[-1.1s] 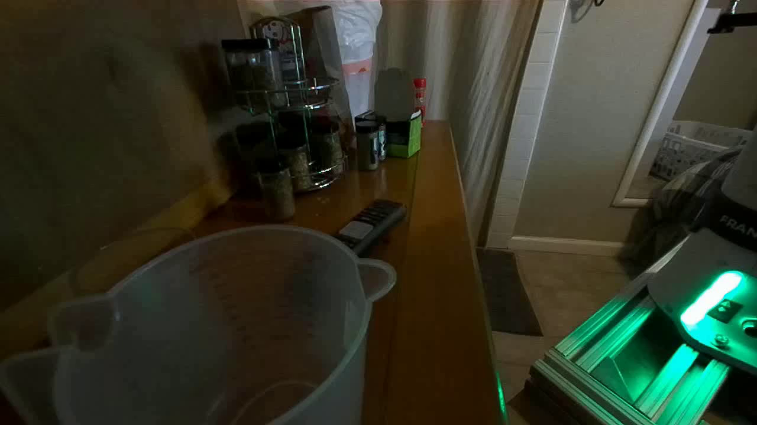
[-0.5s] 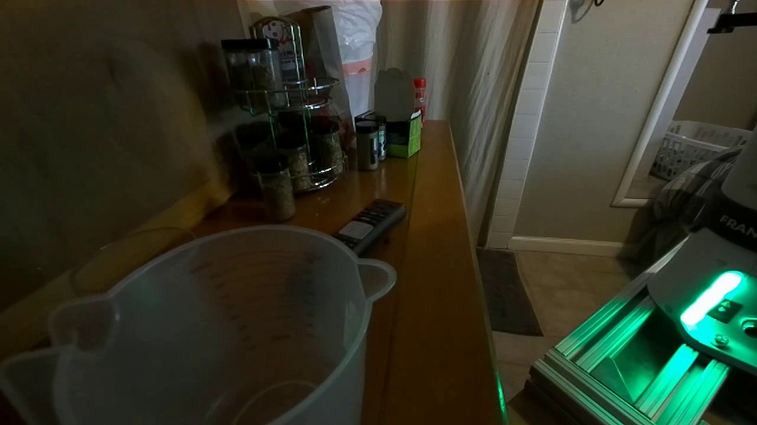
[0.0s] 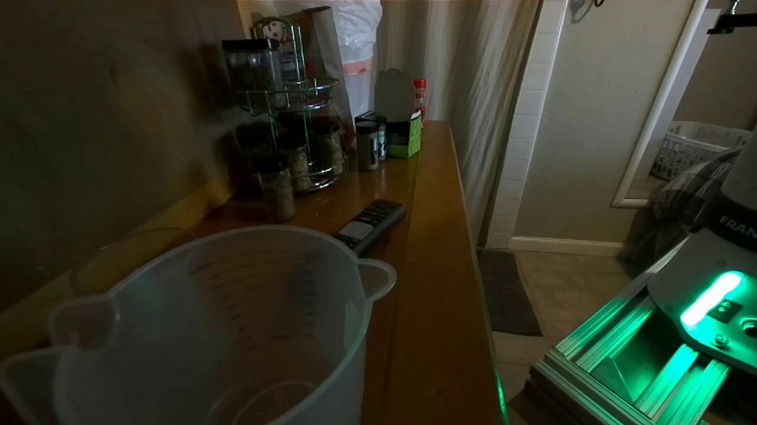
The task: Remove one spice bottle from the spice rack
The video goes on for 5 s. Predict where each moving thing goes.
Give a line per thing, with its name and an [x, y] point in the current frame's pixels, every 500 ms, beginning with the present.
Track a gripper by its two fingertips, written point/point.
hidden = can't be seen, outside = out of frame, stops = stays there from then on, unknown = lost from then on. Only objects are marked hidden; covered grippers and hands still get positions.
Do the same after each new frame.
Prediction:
gripper: outside outside outside outside outside outside outside [271, 22]/[216, 26] [267, 20]/[213, 27] [274, 34]/[226, 44] [270, 50]/[238, 60]

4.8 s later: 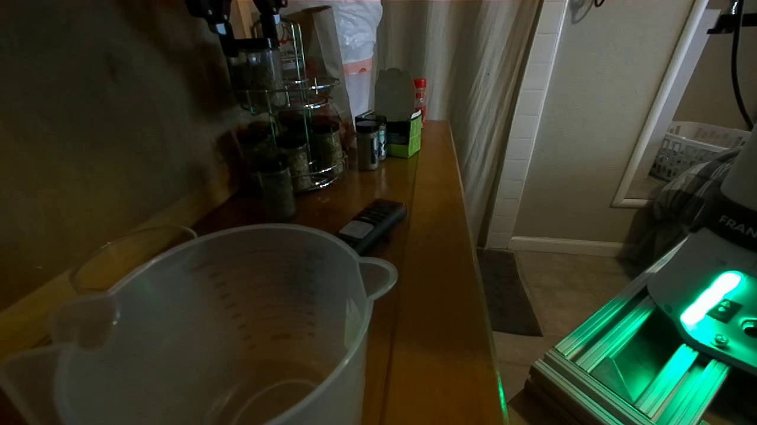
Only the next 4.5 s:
glass spice bottle with black cap: [265, 74] [265, 74] [257, 36] [245, 42] [232, 78] [218, 114] [224, 163] [233, 198] [235, 208] [234, 210]
gripper: [271, 45]/[233, 55] [269, 53]/[244, 61] [271, 23]/[244, 29] outside [225, 46]/[179, 52] [230, 75]/[185, 83] [233, 152]/[196, 166] [241, 174]/[208, 189] [244, 186]/[213, 202] [247, 167]/[192, 190]

